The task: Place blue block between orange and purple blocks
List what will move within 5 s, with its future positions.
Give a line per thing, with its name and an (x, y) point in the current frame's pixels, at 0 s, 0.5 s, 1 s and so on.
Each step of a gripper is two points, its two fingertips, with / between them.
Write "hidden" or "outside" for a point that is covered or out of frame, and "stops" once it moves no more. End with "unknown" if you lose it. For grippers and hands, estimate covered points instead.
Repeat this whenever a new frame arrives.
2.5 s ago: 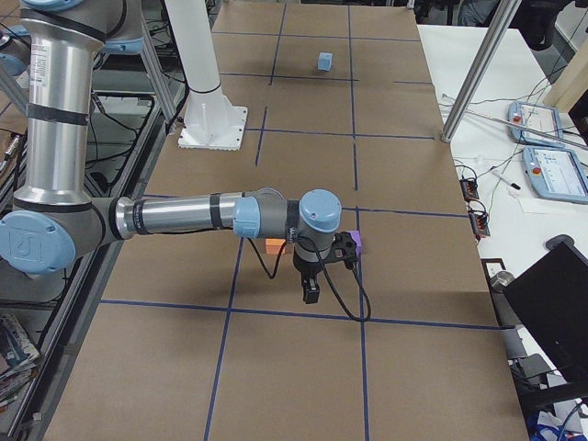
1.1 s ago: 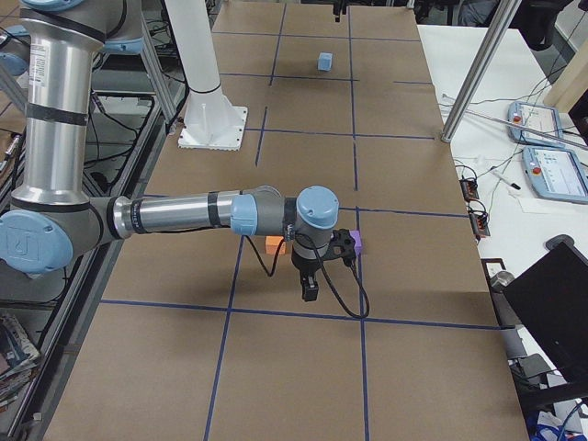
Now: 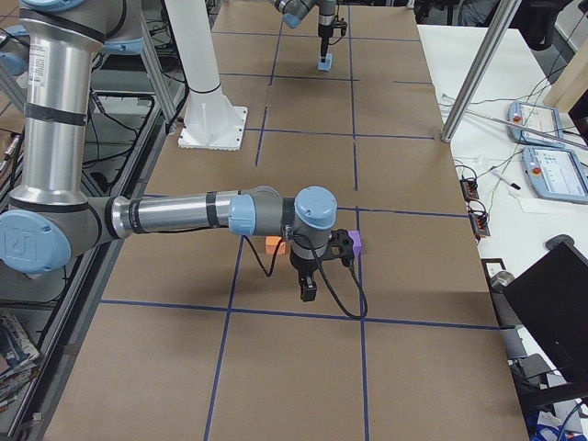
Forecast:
light blue block: (324, 62) (325, 63) (327, 67) (334, 79) (327, 100) (320, 122) stops
left gripper: (308, 300)/(308, 297) (308, 300)/(308, 297) (308, 300)/(308, 297) (308, 300)/(308, 297) (307, 301)/(307, 298) (307, 302)/(307, 299) (319, 283)/(320, 280) (332, 262)/(334, 259) (339, 232)/(341, 229) (333, 188)/(335, 186) (328, 145)/(328, 142)
right gripper: (323, 62)/(324, 58) (322, 66)/(324, 60) (324, 73)/(326, 65) (331, 85)/(333, 78) (325, 106)/(326, 98) (317, 128)/(319, 120) (329, 97)/(330, 91) (344, 61)/(344, 57) (353, 38)/(353, 36) outside outside

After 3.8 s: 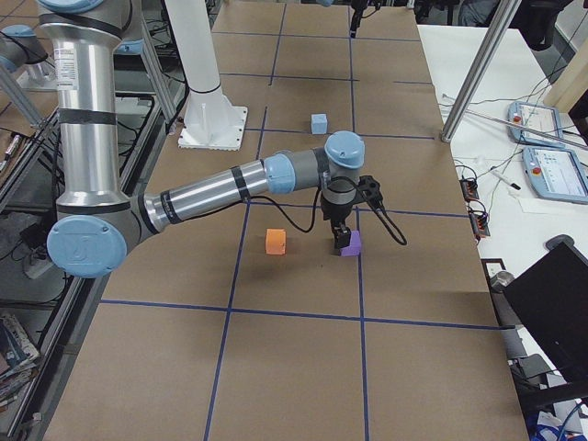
light blue block: (319, 124) (319, 124) (319, 124) (319, 124) (319, 124) (319, 124) (322, 123) (325, 123) (328, 126) (323, 163) (319, 201)
left gripper: (341, 248)/(344, 245) (335, 204)/(337, 202) (330, 161)/(331, 158) (325, 125)/(325, 122) (324, 125)/(324, 122) (323, 125)/(323, 121) (324, 126)/(325, 121) (325, 127)/(327, 121) (326, 131)/(329, 124) (321, 170)/(324, 161) (316, 208)/(320, 198)

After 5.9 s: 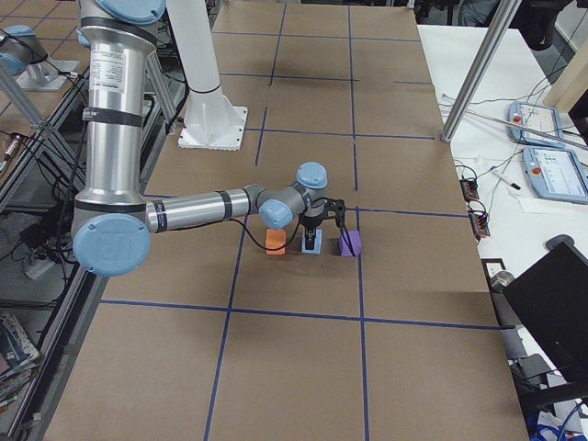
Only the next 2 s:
left gripper: (310, 249)/(312, 238) (321, 266)/(322, 260) (326, 283)/(326, 280) (315, 300)/(315, 296) (304, 315)/(304, 311)

